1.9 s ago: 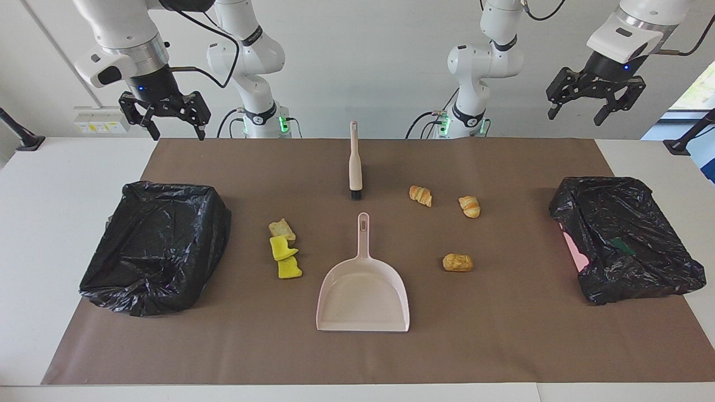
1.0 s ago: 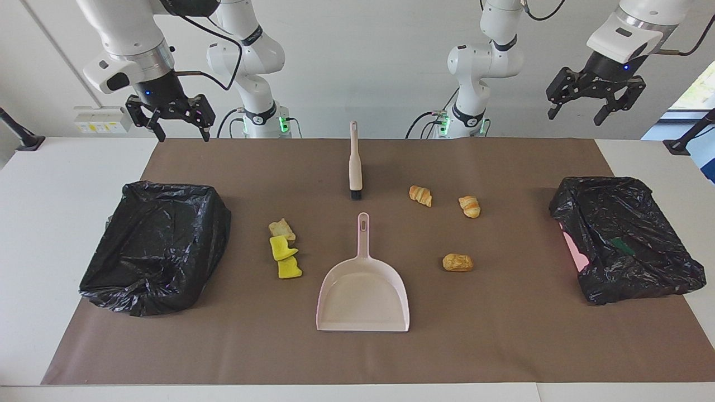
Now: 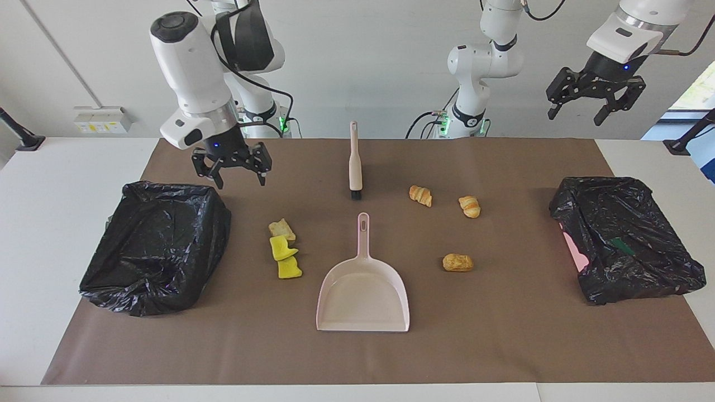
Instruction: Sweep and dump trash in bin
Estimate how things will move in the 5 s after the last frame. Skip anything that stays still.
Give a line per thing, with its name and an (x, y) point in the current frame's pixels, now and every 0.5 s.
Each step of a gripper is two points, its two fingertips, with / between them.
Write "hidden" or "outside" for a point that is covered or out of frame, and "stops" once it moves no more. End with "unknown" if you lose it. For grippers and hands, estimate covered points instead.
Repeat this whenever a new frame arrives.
pink dustpan: (363, 288) (363, 288) (363, 288) (363, 288) (363, 289) (367, 289) (348, 279) (317, 267) (291, 258) (296, 252) (296, 252)
robot's left gripper: (553, 117)/(596, 122) (553, 117)/(596, 122) (553, 115)/(595, 120) (552, 115)/(594, 120) (550, 114)/(593, 119) (544, 115)/(586, 120) (488, 127)/(527, 133) (398, 136)/(431, 141) (354, 141)/(382, 146) (342, 138)/(367, 143) (345, 142)/(359, 144)
robot's right gripper: (223, 186)/(261, 183) (294, 228)/(329, 228) (337, 246)/(370, 246) (341, 248)/(373, 247) (346, 247)/(368, 246) (350, 249)/(361, 247) (317, 242)/(328, 237) (277, 238)/(285, 230) (244, 242)/(250, 232) (253, 239)/(257, 229) (252, 239)/(257, 229)

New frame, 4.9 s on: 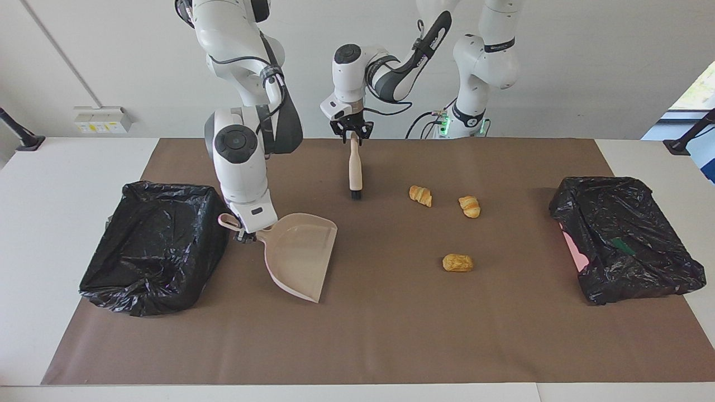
pink dustpan: (296, 252) (296, 252) (305, 250) (321, 242) (338, 232) (358, 224) (361, 227) stops
hand brush with dark bristles: (355, 163) (358, 167) (393, 175) (437, 186) (472, 186) (479, 184) (447, 177) (429, 179) (419, 188) (404, 195) (401, 203)
small croissant: (420, 195) (420, 195) (420, 195) (420, 195) (420, 195) (420, 195) (420, 195) (416, 200) (409, 206) (396, 214) (378, 213)
small croissant: (469, 207) (469, 207) (469, 207) (469, 207) (469, 207) (468, 207) (455, 209) (451, 213) (451, 219) stops
robot's left gripper: (344, 142)/(360, 144) (355, 145)/(362, 146) (386, 151)/(394, 150) (420, 164)/(428, 161) (451, 165)/(458, 161) (456, 163)/(462, 159) (424, 156)/(430, 152) (403, 158)/(409, 154) (399, 168)/(405, 165) (390, 171)/(396, 170) (375, 177)/(383, 177)
robot's right gripper: (252, 239)/(257, 229) (252, 239)/(257, 229) (260, 238)/(264, 228) (282, 230)/(285, 220) (298, 224)/(301, 214) (319, 216)/(322, 207) (324, 223)/(326, 214) stops

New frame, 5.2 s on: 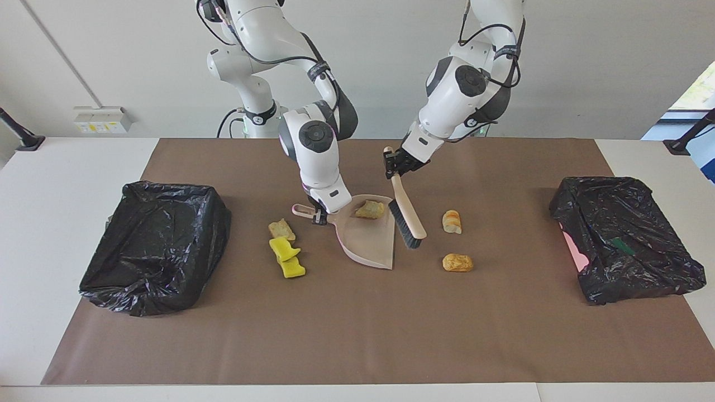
hand brush with dark bristles: (406, 207) (469, 211) (469, 204) (437, 206) (400, 202) (379, 209) (408, 222) (460, 240) (491, 254) (479, 253) (431, 232)
small croissant: (451, 221) (451, 221) (447, 222) (425, 227) (381, 233) (365, 234) stops
oval bread roll: (457, 262) (457, 262) (457, 262) (457, 262) (457, 262) (457, 262) (457, 262) (457, 262) (457, 262) (450, 260) (407, 246)
robot's left gripper: (388, 177)/(396, 177) (452, 183)/(460, 181) (458, 178)/(466, 176) (419, 184)/(427, 183) (389, 179)/(396, 179) (364, 181)/(372, 182) (394, 186)/(402, 186) (449, 206)/(458, 206) (487, 222)/(496, 224) (485, 223)/(493, 226) (447, 207)/(454, 211)

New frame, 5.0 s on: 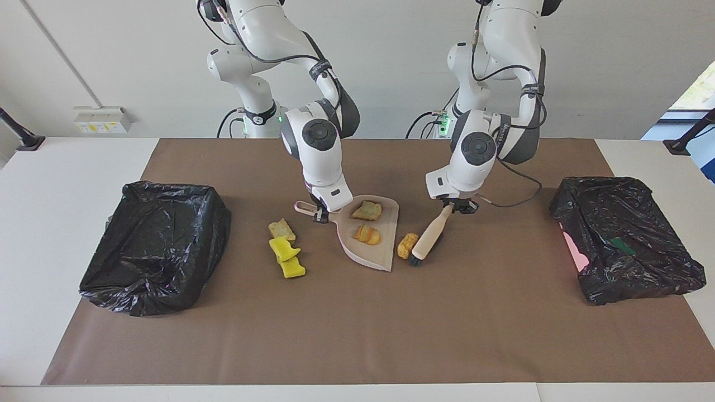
pink dustpan: (364, 229) (364, 229) (364, 229) (363, 230) (347, 233) (291, 232) (192, 231) (121, 218) (111, 216) (110, 216) (99, 216)
hand brush with dark bristles: (431, 232) (407, 225) (396, 223) (409, 223) (423, 220) (416, 209) (389, 180) (372, 156) stops
small croissant: (366, 210) (366, 210) (366, 210) (365, 211) (351, 214) (303, 211) (213, 209) (145, 197) (138, 196) (148, 196) (170, 208)
small croissant: (366, 234) (363, 233) (359, 231) (357, 232) (341, 234) (287, 230) (191, 227) (118, 215) (116, 216) (156, 218) (165, 209)
oval bread roll: (407, 246) (383, 234) (378, 236) (377, 237) (361, 240) (305, 241) (201, 240) (135, 226) (145, 221) (192, 218) (191, 218)
robot's left gripper: (447, 207)/(454, 211) (419, 199)/(426, 203) (404, 196)/(412, 199) (408, 196)/(416, 197) (416, 192)/(424, 192) (410, 186)/(418, 185) (382, 156)/(390, 156) (366, 133)/(373, 132) (364, 133)/(371, 133) (357, 143)/(380, 143) (396, 164)/(427, 167)
robot's right gripper: (325, 221)/(328, 213) (325, 221)/(328, 213) (325, 221)/(328, 213) (325, 221)/(328, 213) (307, 221)/(312, 213) (245, 210)/(252, 202) (154, 205)/(165, 197) (66, 190)/(78, 182) (51, 196)/(59, 186) (53, 202)/(56, 191) (47, 202)/(48, 190)

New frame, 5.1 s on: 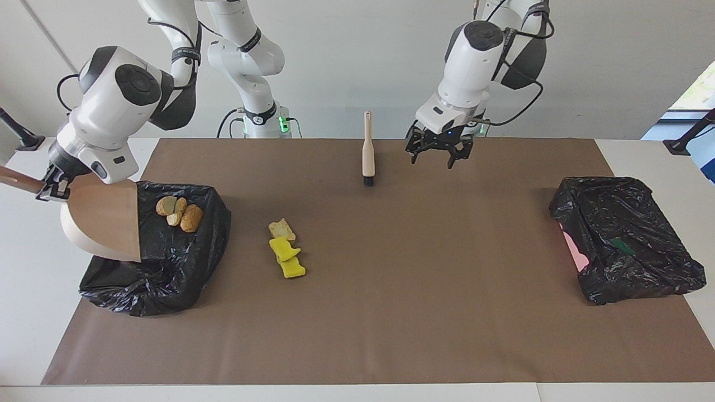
pink dustpan: (96, 217) (147, 219) (209, 228) (270, 249) (317, 259) (356, 270) (371, 277) stops
robot's left gripper: (416, 162)/(449, 166) (479, 136)/(520, 140) (520, 133)/(562, 136) (538, 130)/(580, 131) (543, 131)/(585, 133) (542, 130)/(585, 133) (550, 131)/(592, 133) (548, 131)/(590, 133) (544, 131)/(587, 133) (541, 134)/(584, 137) (525, 161)/(569, 167)
robot's right gripper: (42, 197)/(44, 185) (85, 174)/(93, 165) (168, 185)/(180, 180) (258, 201)/(270, 199) (314, 211)/(326, 211) (358, 226)/(369, 227) (372, 233)/(383, 234) (368, 234)/(381, 235) (359, 219)/(392, 220) (345, 169)/(377, 169) (350, 136)/(378, 134)

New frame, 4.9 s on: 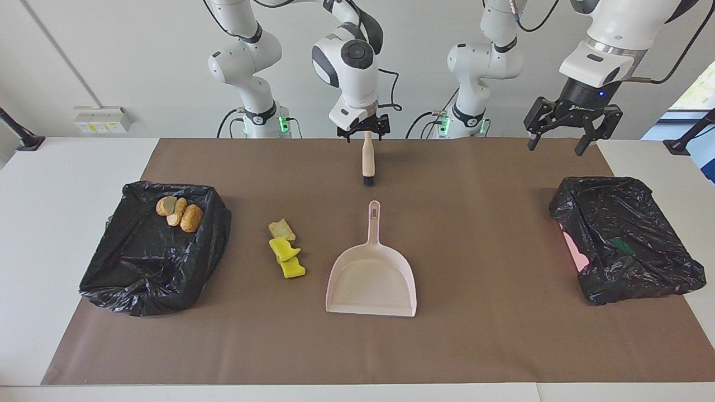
pink dustpan: (372, 275) (372, 275) (372, 275) (372, 275) (372, 275) (371, 276) (371, 276) (369, 276) (376, 257) (378, 248) (377, 242)
hand brush with dark bristles: (369, 152) (369, 152) (369, 152) (366, 154) (348, 163) (303, 176) (265, 207) (263, 239) (262, 240) (271, 236) (292, 231)
tan sponge scrap: (281, 230) (281, 230) (281, 230) (281, 230) (281, 230) (281, 230) (281, 230) (281, 230) (282, 230) (286, 229) (302, 224)
yellow sponge scrap: (284, 249) (284, 249) (284, 249) (284, 249) (284, 249) (284, 249) (284, 249) (284, 249) (286, 248) (292, 246) (312, 242)
yellow sponge scrap: (293, 267) (293, 267) (293, 267) (293, 267) (293, 267) (293, 267) (293, 267) (293, 267) (293, 267) (296, 267) (313, 265)
robot's left gripper: (533, 148)/(577, 153) (501, 202)/(544, 211) (426, 217)/(464, 229) (371, 223)/(403, 232) (359, 225)/(390, 231) (370, 232)/(384, 234) (371, 232)/(384, 234) (382, 230)/(392, 233) (409, 219)/(416, 226) (411, 215)/(418, 223) (414, 214)/(419, 223)
robot's right gripper: (350, 141)/(379, 140) (355, 131)/(380, 131) (355, 129)/(379, 129) (363, 131)/(370, 131) (349, 141)/(356, 140) (300, 149)/(308, 149) (257, 178)/(265, 178) (249, 206)/(258, 205) (244, 206)/(253, 205) (256, 203)/(264, 202) (293, 195)/(301, 193)

